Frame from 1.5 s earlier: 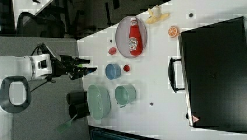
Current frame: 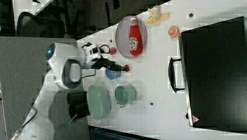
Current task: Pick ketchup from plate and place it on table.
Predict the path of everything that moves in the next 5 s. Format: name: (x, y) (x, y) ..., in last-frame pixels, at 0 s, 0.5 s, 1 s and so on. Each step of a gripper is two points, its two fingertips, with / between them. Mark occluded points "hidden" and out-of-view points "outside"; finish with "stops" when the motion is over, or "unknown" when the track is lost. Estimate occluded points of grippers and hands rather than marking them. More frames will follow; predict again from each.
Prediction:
red ketchup bottle: (135, 38) (135, 38) (135, 38) (134, 37) (134, 36) (134, 34) (121, 39) (107, 46) (92, 52) (128, 73) (138, 74)
black robot gripper: (127, 69)/(124, 68) (133, 56)/(130, 55) (138, 49)/(134, 48) (142, 44)/(138, 43) (143, 40)/(139, 39) (142, 38)/(139, 37) (130, 45)/(126, 44) (117, 53)/(113, 52) (103, 61)/(99, 61) (136, 82)/(132, 81) (144, 83)/(140, 81)

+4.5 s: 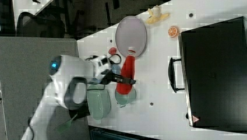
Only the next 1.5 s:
red ketchup bottle: (127, 73) (138, 74) (147, 75) (152, 75)
black robot gripper: (135, 82)/(132, 81) (144, 82)/(140, 81) (150, 83)/(146, 82) (153, 83)/(149, 82)

